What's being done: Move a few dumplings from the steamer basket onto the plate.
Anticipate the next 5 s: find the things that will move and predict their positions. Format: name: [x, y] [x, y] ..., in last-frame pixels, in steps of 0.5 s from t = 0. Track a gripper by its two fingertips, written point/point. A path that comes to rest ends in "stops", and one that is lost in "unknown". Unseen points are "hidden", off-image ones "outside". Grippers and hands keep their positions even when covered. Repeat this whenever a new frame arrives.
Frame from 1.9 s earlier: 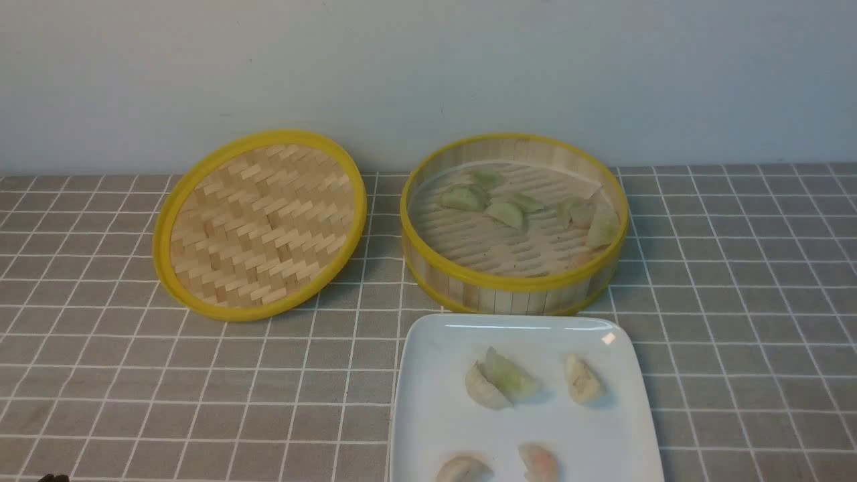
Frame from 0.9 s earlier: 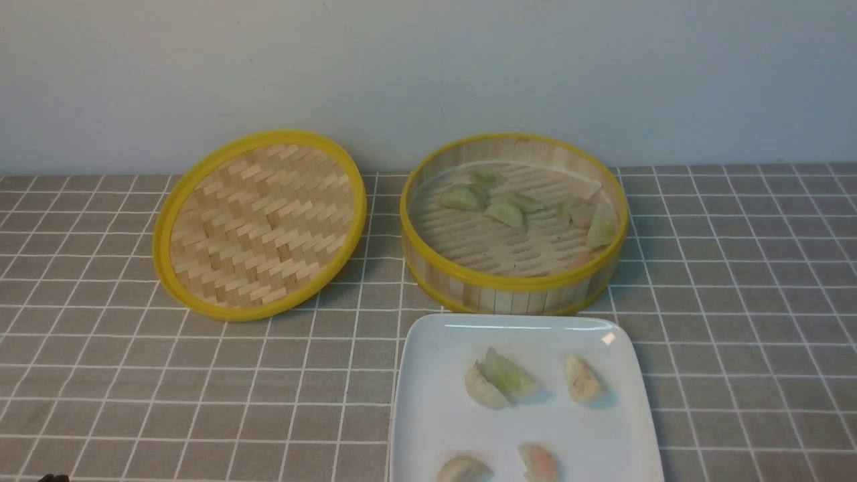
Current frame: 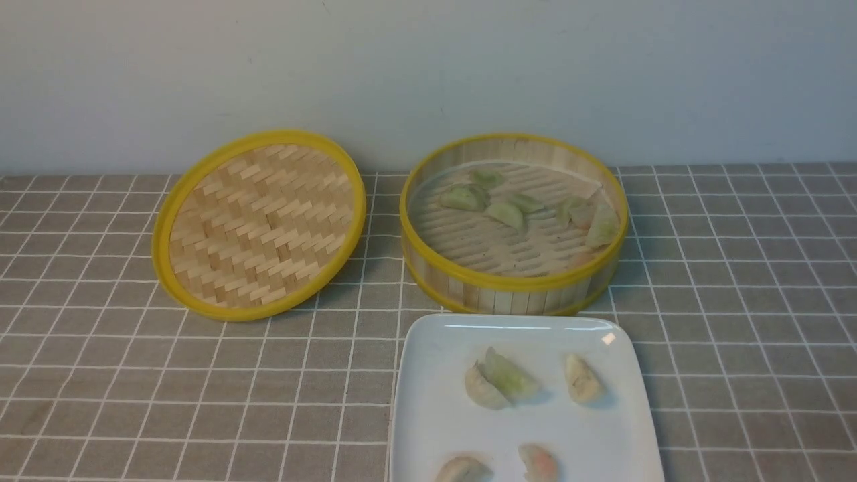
pale white dumpling: [581, 212] [581, 212] [581, 212] [581, 212] [581, 212] [578, 214] [572, 194] [568, 181] [560, 291] [546, 414] [540, 418]
robot's left gripper: outside outside [207, 382]/[207, 382] [261, 422]/[261, 422] [228, 419]/[228, 419] [215, 424]/[215, 424] [215, 424]/[215, 424] [216, 419]/[216, 419] [216, 412]/[216, 412] [217, 403]/[217, 403] [234, 319]/[234, 319]
robot's right gripper: outside outside outside [672, 107]/[672, 107] [580, 180]/[594, 177] [556, 221]/[596, 208] [567, 221]/[590, 211] [545, 157]/[570, 150] [533, 341]/[560, 330] [530, 397]/[566, 381] [557, 219]/[608, 199]

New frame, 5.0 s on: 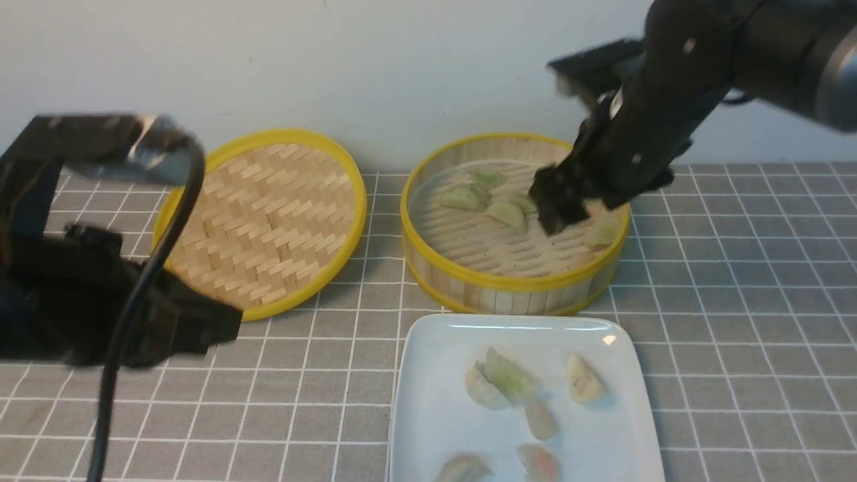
light green dumpling: [462, 199] [462, 199] [462, 199] [462, 199] [462, 199] [463, 199] [460, 177] [456, 145] [463, 344] [468, 421] [470, 428]
robot's left gripper: [234, 319]/[234, 319] [340, 161]/[340, 161] [441, 144]/[441, 144] [467, 186]/[469, 187] [446, 186]/[469, 205] [456, 203]/[462, 209] [439, 173]/[447, 180] [423, 109]/[436, 114] [455, 371]/[466, 379] [451, 421]/[471, 436] [471, 388]/[491, 401]
robot's right gripper: [557, 219]/[608, 199] [672, 192]/[674, 192] outside outside outside outside outside outside outside outside outside

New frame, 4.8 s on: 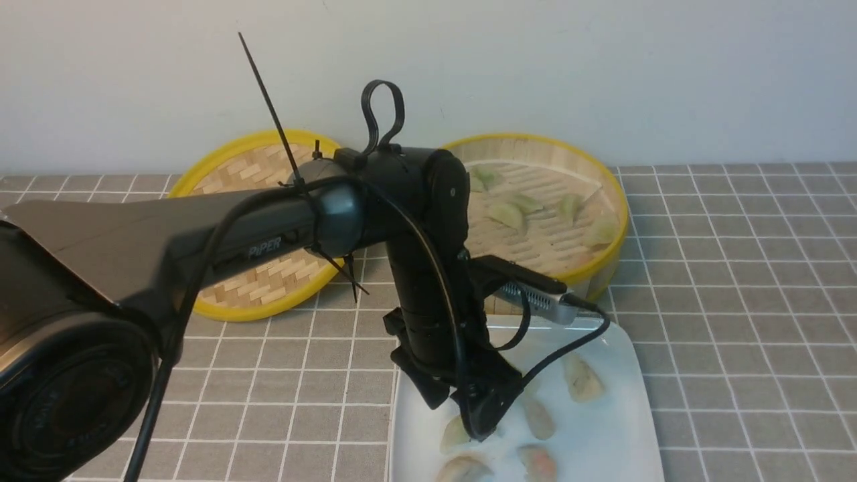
robot's left gripper: [446, 409]/[485, 435] [512, 326]/[512, 326] [443, 181]/[443, 181] [279, 253]/[279, 253] [184, 298]/[184, 298] [173, 305]/[173, 305] [33, 434]/[33, 434] outside stops

